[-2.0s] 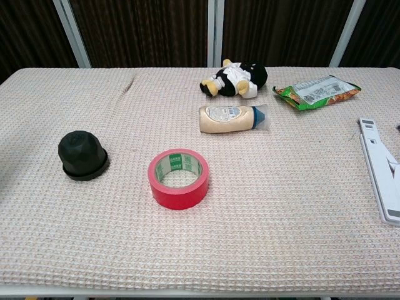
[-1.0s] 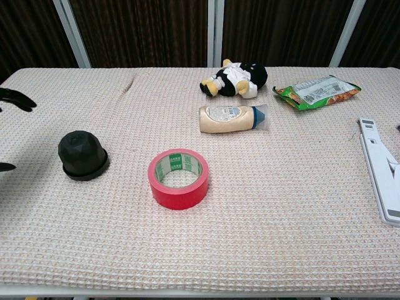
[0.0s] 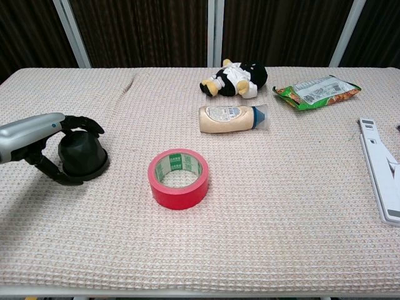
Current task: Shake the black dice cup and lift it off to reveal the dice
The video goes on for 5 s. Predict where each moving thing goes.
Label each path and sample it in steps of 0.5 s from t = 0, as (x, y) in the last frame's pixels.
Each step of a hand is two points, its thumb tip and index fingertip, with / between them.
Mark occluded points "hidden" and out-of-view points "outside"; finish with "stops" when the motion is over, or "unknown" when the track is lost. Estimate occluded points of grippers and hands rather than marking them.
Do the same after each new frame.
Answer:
black dice cup: (81, 153) (81, 153) (82, 152) (86, 143) (82, 124) (78, 34) (90, 87) (75, 47) (109, 75) (85, 51) (148, 78)
round black dice tray: (86, 163) (86, 163) (86, 163) (89, 154) (88, 135) (83, 46) (94, 99) (81, 60) (114, 88) (86, 61) (151, 93)
five-fingered robot hand: (82, 182)/(103, 133) (81, 181)/(101, 133) (80, 182)/(100, 134) (86, 171)/(98, 127) (84, 153)/(91, 107) (84, 66)/(88, 16) (89, 118)/(98, 68) (80, 81)/(80, 24) (110, 109)/(117, 53) (86, 79)/(91, 31) (145, 115)/(157, 52)

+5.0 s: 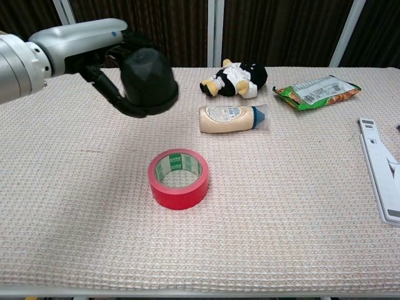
black dice cup: (148, 78) (84, 48) (137, 86) (102, 56) (85, 52) (141, 82) (69, 57) (93, 108) (89, 123) (92, 125) (93, 126)
round black dice tray: (151, 93) (84, 58) (140, 99) (104, 66) (87, 62) (148, 98) (72, 69) (97, 118) (93, 133) (95, 135) (96, 136)
five-fingered robot hand: (145, 115)/(157, 52) (84, 76)/(89, 28) (132, 119)/(146, 60) (103, 86)/(108, 34) (87, 82)/(91, 31) (139, 125)/(150, 54) (73, 87)/(74, 38) (95, 135)/(102, 91) (91, 148)/(101, 106) (93, 146)/(103, 95) (95, 138)/(105, 92)

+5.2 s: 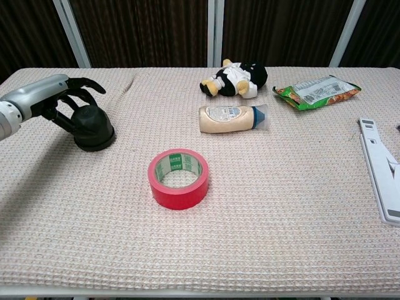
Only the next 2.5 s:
black dice cup: (93, 126) (80, 105) (66, 107) (62, 115) stops
five-fingered robot hand: (96, 133)/(105, 92) (85, 113)/(92, 71) (68, 110)/(75, 65) (56, 108)/(63, 58) outside outside

